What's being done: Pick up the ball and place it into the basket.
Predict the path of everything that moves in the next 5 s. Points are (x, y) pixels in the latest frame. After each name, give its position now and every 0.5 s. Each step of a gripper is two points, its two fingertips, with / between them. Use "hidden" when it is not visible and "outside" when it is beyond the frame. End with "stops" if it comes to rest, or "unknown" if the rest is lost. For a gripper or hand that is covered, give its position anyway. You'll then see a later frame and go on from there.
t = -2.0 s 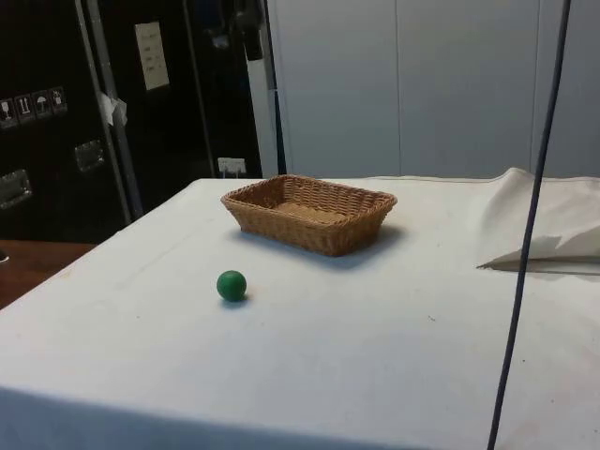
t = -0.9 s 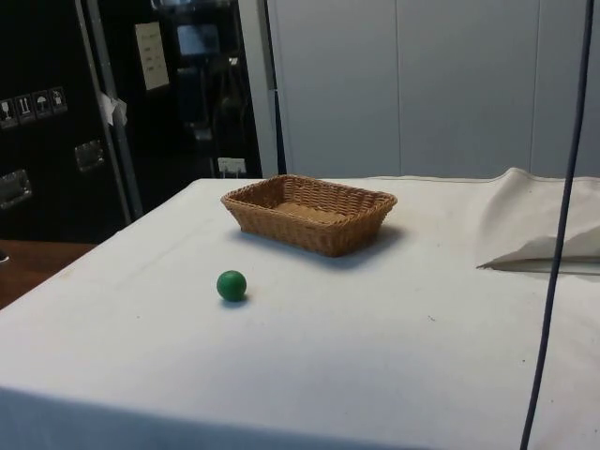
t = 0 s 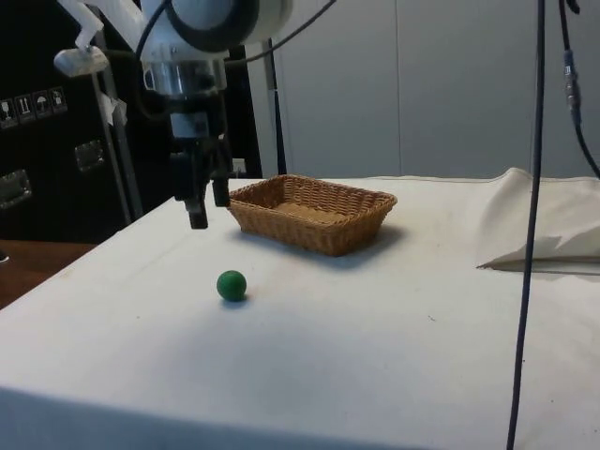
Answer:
green ball: (232, 286) (232, 286) (232, 286) (232, 286) (230, 278) (218, 253) (215, 215) (219, 179) (225, 163) (231, 151) (247, 160)
black two-finger gripper: (199, 223)/(222, 201) (208, 259)/(228, 234) (217, 293)/(234, 268) (219, 302)/(234, 277) (224, 299)/(232, 284) (212, 276)/(221, 262) (207, 236)/(217, 226) (211, 200)/(220, 191) (217, 184)/(227, 174) (223, 174)/(234, 163) (239, 179)/(250, 171)

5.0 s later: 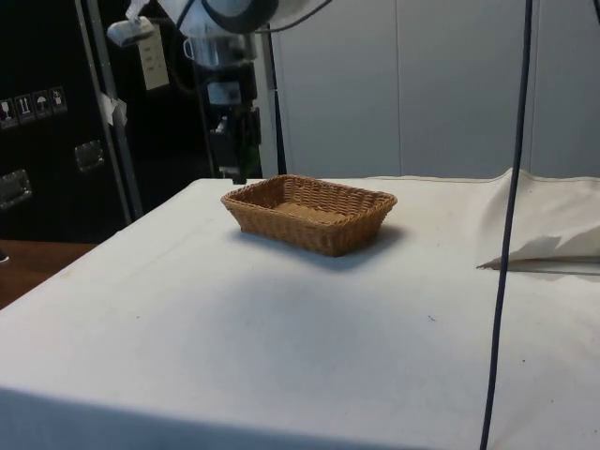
green ball: (247, 160) (262, 176) (273, 175) (283, 177) (293, 191) (296, 197) (301, 205) (312, 202) stops
black two-finger gripper: (239, 179)/(250, 171) (255, 195)/(266, 185) (268, 192)/(279, 183) (278, 194)/(289, 184) (288, 208)/(299, 199) (288, 212)/(302, 200) (280, 211)/(308, 190) (277, 190)/(306, 170) (270, 168)/(301, 151) (253, 168)/(287, 151) (235, 177)/(272, 159)

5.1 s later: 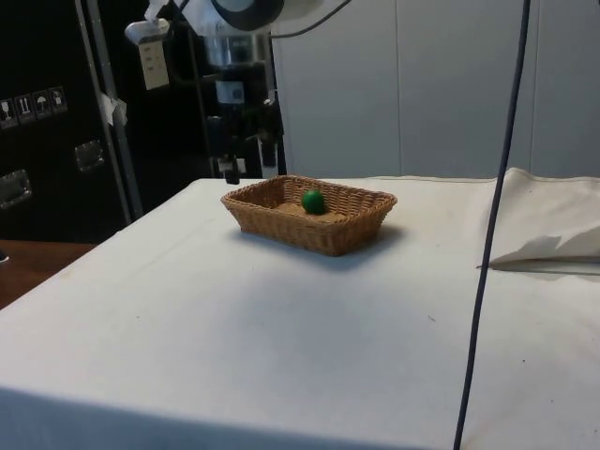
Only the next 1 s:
black two-finger gripper: (232, 179)/(269, 161) (215, 188)/(254, 172) (196, 160)/(238, 142)

